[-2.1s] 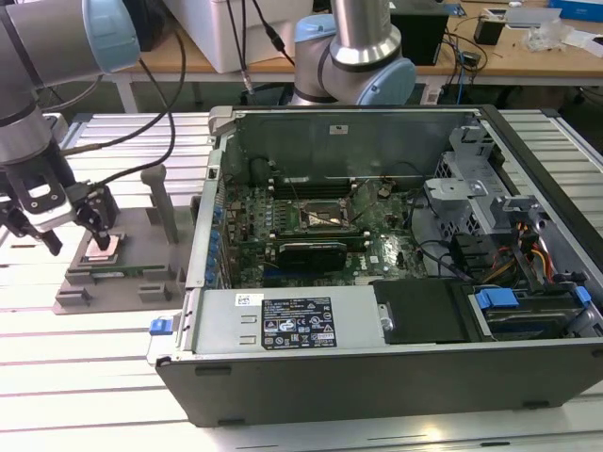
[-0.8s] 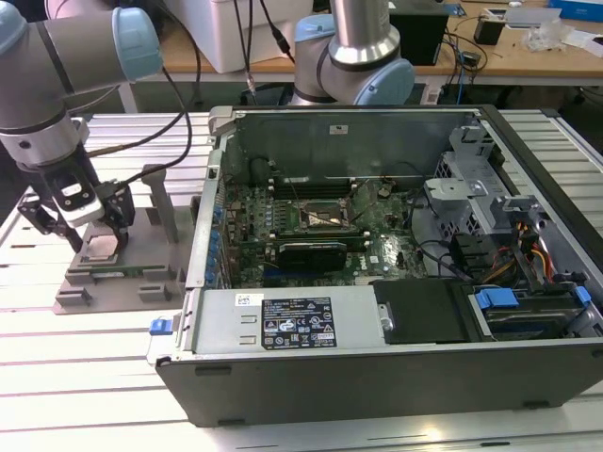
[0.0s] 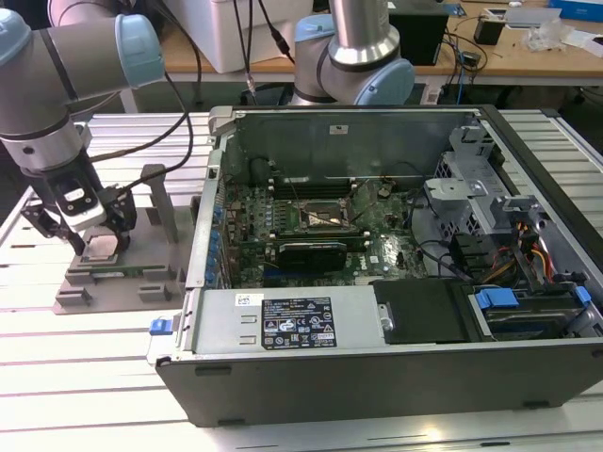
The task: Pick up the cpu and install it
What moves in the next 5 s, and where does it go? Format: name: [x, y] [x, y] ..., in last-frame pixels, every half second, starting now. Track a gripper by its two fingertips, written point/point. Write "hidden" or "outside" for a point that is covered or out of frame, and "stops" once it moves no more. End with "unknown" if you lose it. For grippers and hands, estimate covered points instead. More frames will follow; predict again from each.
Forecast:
silver square CPU: [101, 248] [101, 248] [101, 248] [101, 248] [99, 244] [98, 238] [95, 231] [90, 223] [86, 214] [81, 206] [78, 201]
gripper: [123, 246]/[82, 251] [123, 246]/[82, 251] [119, 248]/[88, 251] [119, 248]/[88, 251] [116, 243]/[85, 246] [115, 240]/[84, 243] [113, 231]/[81, 234] [109, 223]/[77, 226] [105, 213]/[72, 217] [101, 207]/[68, 210] [98, 200]/[64, 203]

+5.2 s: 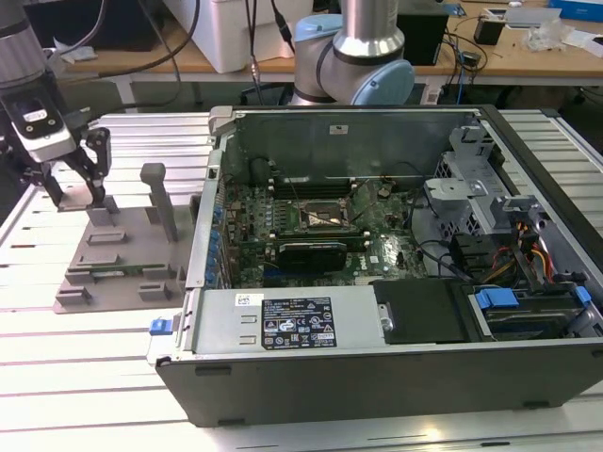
silver square CPU: [76, 199] [73, 192] [69, 186] [65, 176] [61, 169] [58, 165] [53, 156] [47, 146] [41, 137] [34, 124] [34, 115]
gripper: [97, 198]/[63, 201] [95, 193]/[60, 196] [91, 186]/[56, 189] [88, 178]/[51, 181] [84, 170]/[47, 173] [81, 165]/[44, 168] [78, 158]/[40, 161] [73, 148]/[34, 151] [68, 136]/[27, 139] [63, 125]/[21, 128] [58, 116]/[16, 118]

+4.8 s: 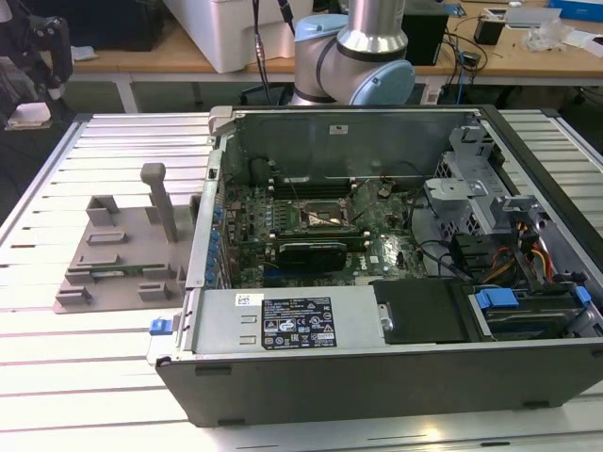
silver square CPU: [30, 116] [39, 113] [48, 111] [57, 108] [74, 108] [92, 107] [109, 107] [126, 106] [143, 106] [160, 105] [176, 105]
gripper: [60, 119]/[18, 122] [56, 111]/[13, 114] [61, 111]/[18, 114] [88, 111]/[46, 113] [105, 111]/[63, 113] [119, 111]/[77, 113] [136, 110]/[95, 113] [152, 110]/[111, 113] [165, 110]/[124, 113] [182, 110]/[142, 112] [201, 109]/[161, 111]

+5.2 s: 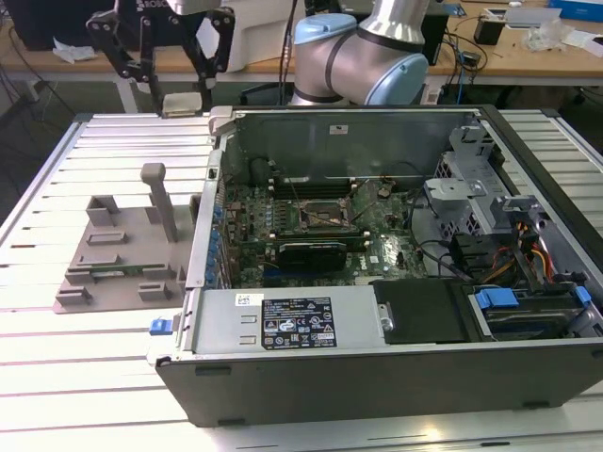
silver square CPU: [183, 105] [195, 104] [236, 105] [249, 110] [259, 115] [268, 119] [277, 123] [285, 128] [292, 132] [304, 137] [311, 140]
gripper: [207, 109]/[167, 111] [222, 108]/[183, 110] [254, 108]/[217, 110] [269, 115]/[233, 117] [279, 120]/[244, 121] [291, 125]/[256, 126] [296, 128]/[262, 130] [303, 133]/[270, 134] [310, 137]/[277, 138] [319, 141]/[286, 142] [327, 144]/[295, 145]

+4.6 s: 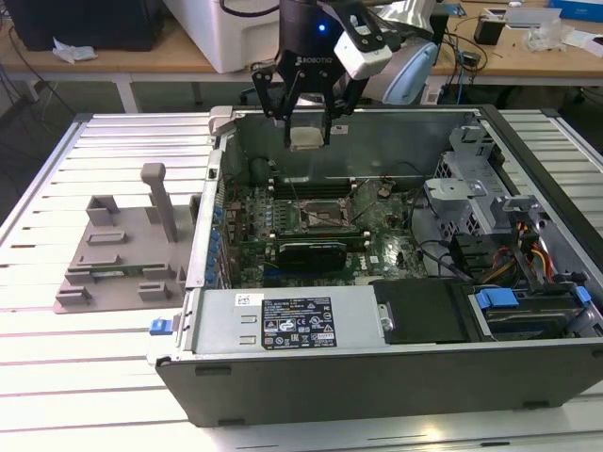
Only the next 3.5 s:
silver square CPU: [306, 138] [312, 141] [320, 145] [327, 149] [328, 155] [329, 160] stops
gripper: [321, 141]/[288, 143] [329, 145]/[297, 146] [334, 147]/[302, 148] [341, 151]/[309, 153] [343, 159]/[312, 160] [342, 164]/[312, 165] stops

